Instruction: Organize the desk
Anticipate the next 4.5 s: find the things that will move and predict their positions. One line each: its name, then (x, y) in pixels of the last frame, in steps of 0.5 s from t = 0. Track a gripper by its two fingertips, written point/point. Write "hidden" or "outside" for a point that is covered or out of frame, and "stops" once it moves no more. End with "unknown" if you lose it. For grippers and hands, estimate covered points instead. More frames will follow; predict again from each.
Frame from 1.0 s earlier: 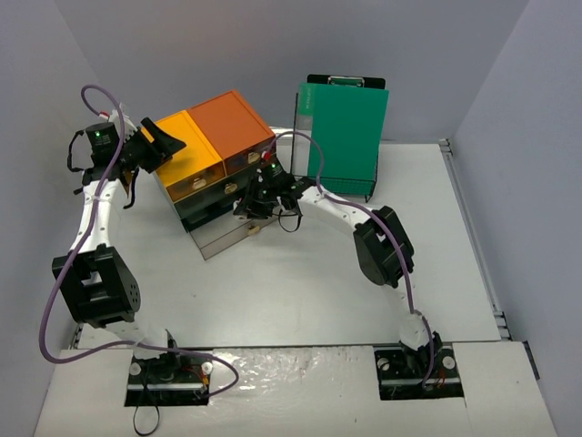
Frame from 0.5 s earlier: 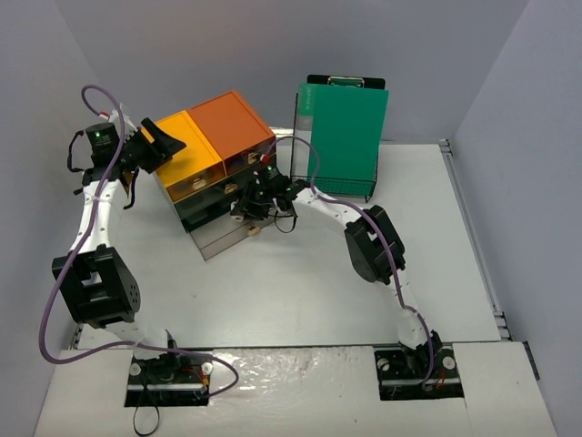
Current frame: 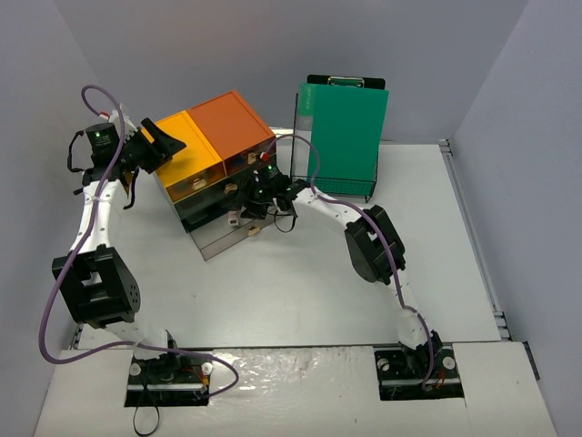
small pink stapler: (234, 218) (229, 221) (226, 224) (223, 221) (217, 213) hidden hidden hidden hidden hidden
translucent drawer with gold handle: (236, 224) (236, 224) (236, 224) (234, 221) (227, 210) (224, 202) (221, 195) stops
robot's left gripper: (172, 155)/(184, 145) (172, 155)/(184, 145) (172, 155)/(184, 145) (172, 155)/(184, 145) (172, 155)/(184, 145) (171, 156)/(183, 147) (171, 160)/(183, 151) (166, 166)/(182, 155) (161, 198)/(193, 188) (151, 255)/(187, 248)
robot's right gripper: (227, 210)/(238, 215) (232, 211)/(245, 216) (270, 235)/(272, 235) (266, 235)/(266, 235) (245, 216)/(246, 216) (239, 194)/(241, 196) (235, 199)/(243, 203) (281, 219)/(311, 226) (316, 237)/(349, 243) (338, 239)/(371, 246)

